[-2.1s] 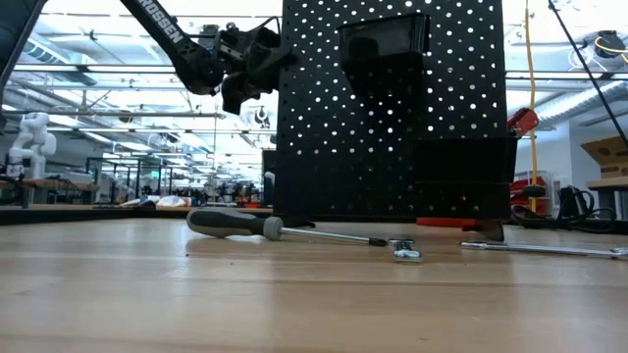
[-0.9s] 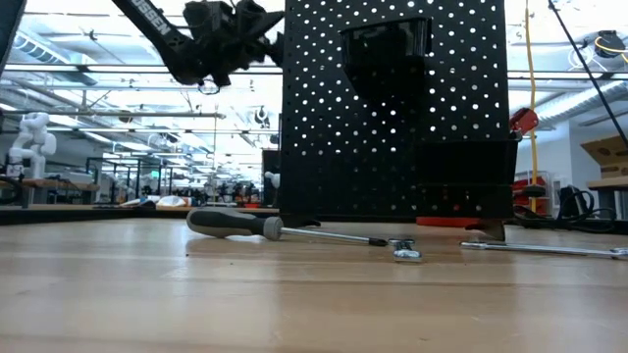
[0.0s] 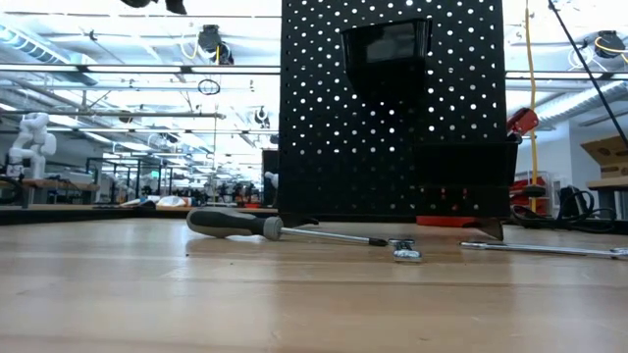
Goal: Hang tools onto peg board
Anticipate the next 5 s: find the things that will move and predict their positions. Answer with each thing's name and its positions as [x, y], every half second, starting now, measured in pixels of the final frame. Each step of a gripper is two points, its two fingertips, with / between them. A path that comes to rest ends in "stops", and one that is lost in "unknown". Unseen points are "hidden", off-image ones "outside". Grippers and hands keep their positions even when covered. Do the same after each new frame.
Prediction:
black pegboard with bins: [394, 106] [394, 106] [389, 106] [384, 106] [381, 106] [381, 106] [382, 106] [382, 106] [382, 106] [379, 106] [367, 106]

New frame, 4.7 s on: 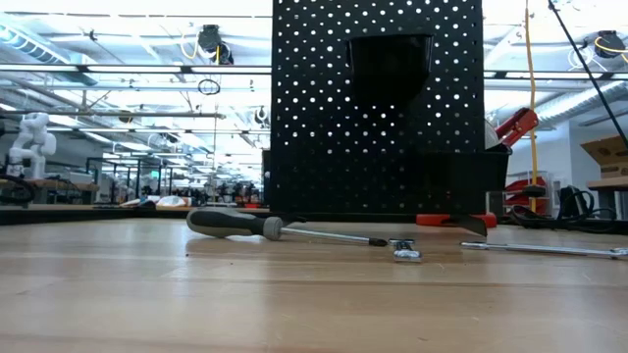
black pegboard with bins: [378, 106] [360, 106] stops
black-handled pliers: hidden hidden hidden hidden hidden hidden hidden hidden hidden [381, 116] [327, 213]
robot's right gripper: outside outside outside outside outside outside outside outside outside [360, 61]/[360, 62] [234, 247]/[237, 245]

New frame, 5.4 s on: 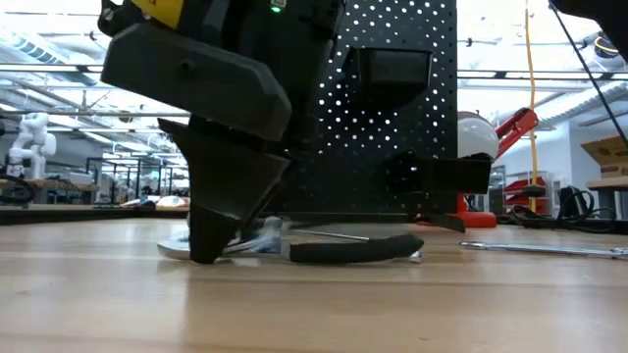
robot's right gripper: [195, 244]/[217, 232] [232, 88]/[244, 85] outside outside outside outside outside outside outside outside outside

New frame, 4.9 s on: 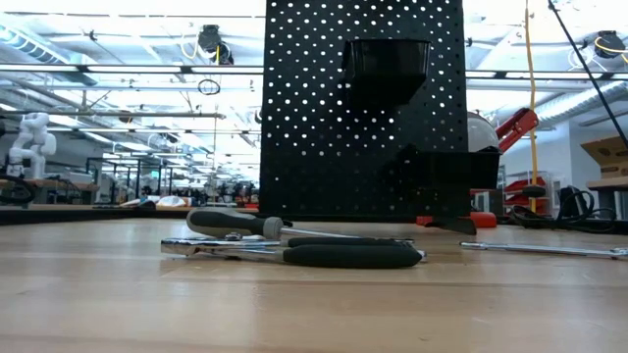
black pegboard with bins: [365, 106] [365, 106] [365, 106] [365, 106] [365, 106] [369, 106] [375, 106] [381, 106] [379, 105] [374, 104] [369, 103]
robot's left gripper: outside outside outside outside outside outside outside outside [283, 26]/[288, 19] [311, 31]/[310, 19] [309, 24]/[308, 21]

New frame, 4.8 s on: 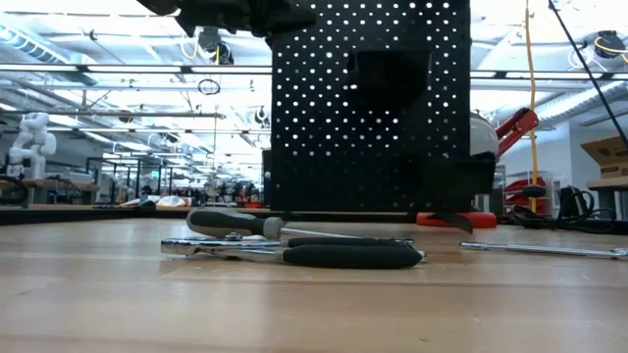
robot's left gripper: [311, 21]/[310, 19] [308, 24]/[306, 22] [303, 13]/[301, 10] stops

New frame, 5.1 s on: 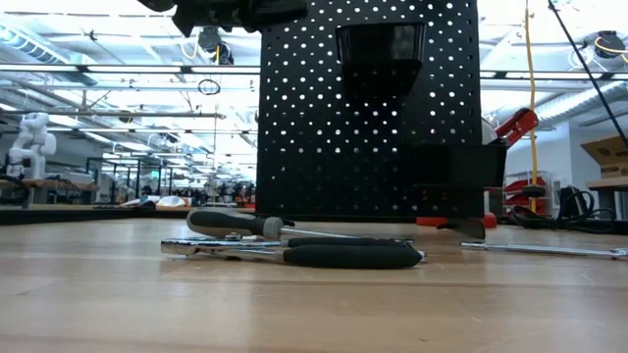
robot's left gripper: [303, 14]/[301, 11] [303, 12]/[301, 9] [303, 13]/[301, 10] [304, 13]/[301, 10] [310, 16]/outside outside outside [261, 37]/[260, 35] [263, 53]/[259, 35] [278, 57]/[274, 39] [287, 52]/[284, 35]
robot's right gripper: outside outside outside outside outside outside outside outside outside/[370, 3] [359, 46]/[375, 53] [364, 69]/[382, 73]

